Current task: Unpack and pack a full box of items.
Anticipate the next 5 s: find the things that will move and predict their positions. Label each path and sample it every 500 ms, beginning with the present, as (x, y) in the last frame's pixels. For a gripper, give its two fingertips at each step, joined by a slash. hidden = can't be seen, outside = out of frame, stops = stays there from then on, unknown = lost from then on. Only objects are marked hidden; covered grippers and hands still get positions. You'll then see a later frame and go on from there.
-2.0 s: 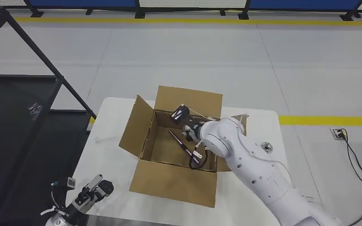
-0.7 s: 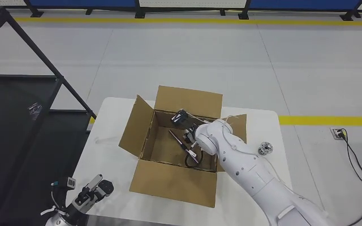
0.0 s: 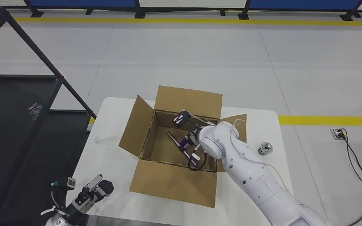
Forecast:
blue spray can: (190, 141) (194, 142) (198, 144) (201, 145) (201, 145) (201, 145) (201, 145) (201, 145) hidden hidden hidden
silver cylindrical metal part: (265, 149) (265, 149) (265, 149) (265, 149) (265, 149) (263, 136) (257, 104) (206, 111) (175, 126) (178, 130) (181, 134)
robot's right gripper: (184, 139)/(195, 129) (184, 135)/(195, 125) (223, 118)/(254, 105) (266, 141)/(303, 145) (252, 146)/(283, 152) (257, 145)/(274, 149) (263, 109)/(278, 110) (190, 104)/(202, 96) (171, 140)/(179, 130) (182, 138)/(191, 132) (178, 139)/(189, 130)

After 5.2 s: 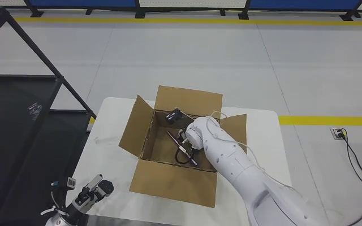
robot's left gripper: (110, 184)/(99, 176) (110, 184)/(99, 176) (110, 183)/(99, 175) (104, 175)/(99, 170) (107, 154)/(112, 151) (126, 147)/(133, 146) (146, 146)/(157, 147) (158, 149)/(170, 146) (157, 148)/(167, 139) (156, 148)/(166, 137) (154, 144)/(161, 133)
robot's right gripper: (178, 138)/(189, 129) (172, 143)/(194, 125) (162, 137)/(184, 117) (164, 137)/(187, 112) (164, 135)/(188, 107) (196, 125)/(215, 109) (239, 121)/(251, 122) (226, 131)/(231, 125) (190, 135)/(200, 128) (179, 136)/(198, 130) (179, 138)/(199, 132)

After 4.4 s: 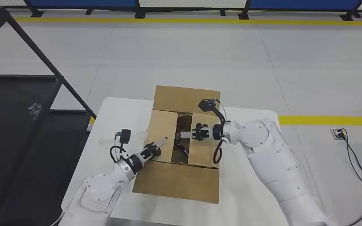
cardboard box: (181, 144) (181, 144) (181, 144) (181, 144) (181, 144) (174, 145) (171, 144) (172, 141) stops
metal rod: (182, 148) (182, 148) (182, 148) (182, 148) (182, 148) (176, 148) stops
robot's left gripper: (156, 148)/(166, 137) (155, 145)/(163, 133) (131, 152)/(132, 142) (121, 187)/(120, 178) (131, 191)/(133, 183) (133, 191)/(132, 184) (128, 184)/(122, 177) (128, 166)/(122, 160) (137, 155)/(133, 148) (138, 154)/(136, 146) (139, 152)/(139, 143)
robot's right gripper: (180, 135)/(198, 130) (179, 139)/(200, 133) (194, 126)/(212, 122) (203, 133)/(221, 132) (204, 136)/(222, 135) (199, 144)/(213, 137) (199, 145)/(213, 136) (202, 124)/(219, 122) (203, 111)/(220, 115) (202, 103)/(214, 109) (210, 101)/(211, 101)

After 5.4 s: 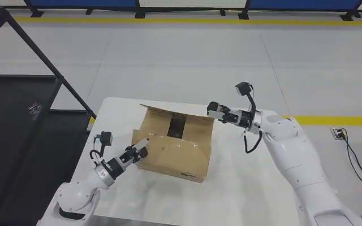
clear tape strip: (116, 138) (116, 138) (116, 138) (116, 138) (116, 138) (116, 138) (116, 138) (115, 137) (106, 121) (102, 121) (110, 133)
robot's left gripper: (144, 149)/(147, 139) (147, 144)/(153, 134) (146, 141)/(152, 132) (126, 139)/(126, 131) (99, 146)/(90, 136) (107, 154)/(101, 138) (118, 148)/(110, 130) (121, 138)/(108, 120) (113, 125)/(95, 110) (108, 121)/(92, 107) (114, 133)/(102, 117)
robot's right gripper: (209, 113)/(208, 107) (197, 127)/(202, 127) (191, 131)/(197, 138) (194, 130)/(199, 140) (195, 129)/(199, 140) (195, 130)/(199, 140) (192, 135)/(198, 144) (194, 135)/(199, 145) stops

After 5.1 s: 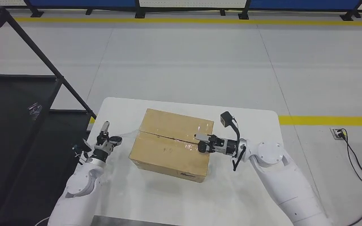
clear tape strip: (114, 137) (116, 138) (114, 135) (100, 125) (97, 115) (102, 107) (113, 108) (125, 112) (139, 117) (152, 123) (160, 127)
robot's left gripper: (118, 138)/(106, 121) (126, 142)/(115, 124) (126, 134)/(113, 116) (114, 122)/(96, 107) (112, 114)/(96, 99) (124, 110)/(112, 95) (137, 108)/(128, 94) (148, 110)/(142, 97) (157, 116)/(154, 105) (169, 120)/(171, 110) (173, 122)/(176, 112)
robot's right gripper: (196, 135)/(200, 145) (195, 135)/(199, 145) (195, 135)/(199, 145) (194, 135)/(199, 145) (195, 135)/(199, 145) (197, 134)/(201, 144) (208, 132)/(207, 142) (214, 133)/(212, 142) stops

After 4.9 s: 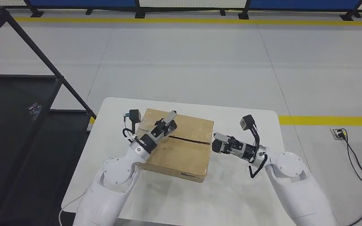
clear tape strip: (158, 127) (165, 131) (169, 134) (171, 136) stops
robot's left gripper: (172, 122)/(174, 112) (180, 121)/(184, 110) (187, 121)/(193, 110) (192, 122)/(201, 112) (193, 116)/(200, 108) (145, 119)/(143, 116) (114, 138)/(104, 135) (116, 139)/(104, 136) (127, 138)/(114, 134) (139, 134)/(127, 125) (137, 130)/(127, 116)
robot's right gripper: (215, 134)/(213, 144) (232, 134)/(226, 142) (246, 137)/(236, 145) (248, 138)/(238, 146) (250, 136)/(239, 144) (221, 131)/(216, 134) (181, 141)/(189, 140) (180, 134)/(190, 140) (188, 135)/(197, 143) stops

